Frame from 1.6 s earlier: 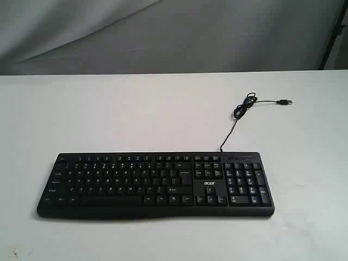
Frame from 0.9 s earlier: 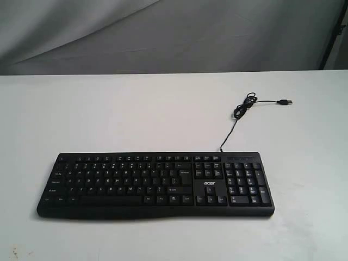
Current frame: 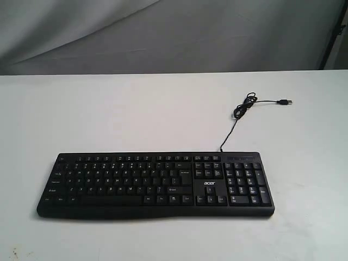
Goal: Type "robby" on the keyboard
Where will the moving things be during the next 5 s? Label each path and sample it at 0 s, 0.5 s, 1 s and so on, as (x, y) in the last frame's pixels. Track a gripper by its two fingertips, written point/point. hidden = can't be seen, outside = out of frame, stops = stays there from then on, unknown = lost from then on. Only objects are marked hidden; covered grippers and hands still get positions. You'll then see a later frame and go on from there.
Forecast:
robot's right gripper: outside outside outside outside (191, 62)/(191, 62) (131, 145)/(131, 145) (102, 160)/(102, 160) (90, 162)/(90, 162) (89, 163)/(89, 163) (91, 168)/(91, 168) (91, 168)/(91, 168)

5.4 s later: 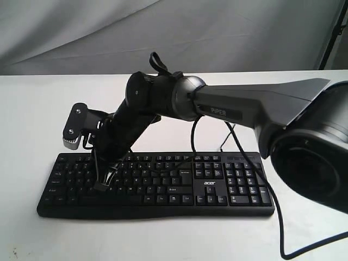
robot's right gripper: (91, 167)/(91, 167) (91, 167)/(91, 167) (92, 168)/(92, 168) (92, 168)/(92, 168) (92, 171)/(92, 171) (92, 165)/(92, 165) (130, 163)/(130, 163) (136, 162)/(136, 162) (138, 165)/(138, 165) stops

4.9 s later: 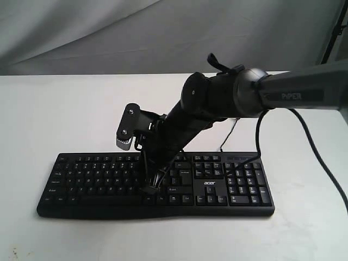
robot's right gripper: (139, 168)/(139, 168) (139, 170)/(139, 170) (121, 168)/(121, 168) (103, 185)/(103, 185) (103, 186)/(103, 186) (104, 187)/(104, 187) (101, 177)/(101, 177) (104, 185)/(104, 185) (99, 171)/(99, 171) (110, 165)/(110, 165) (109, 169)/(109, 169)

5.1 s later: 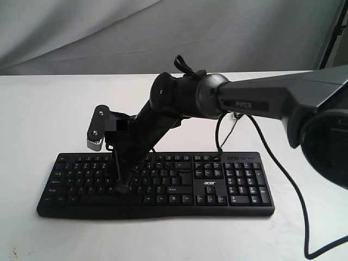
robot's right gripper: (109, 170)/(109, 170) (110, 172)/(110, 172) (105, 117)/(105, 117) (179, 71)/(179, 71) outside outside outside outside outside outside outside

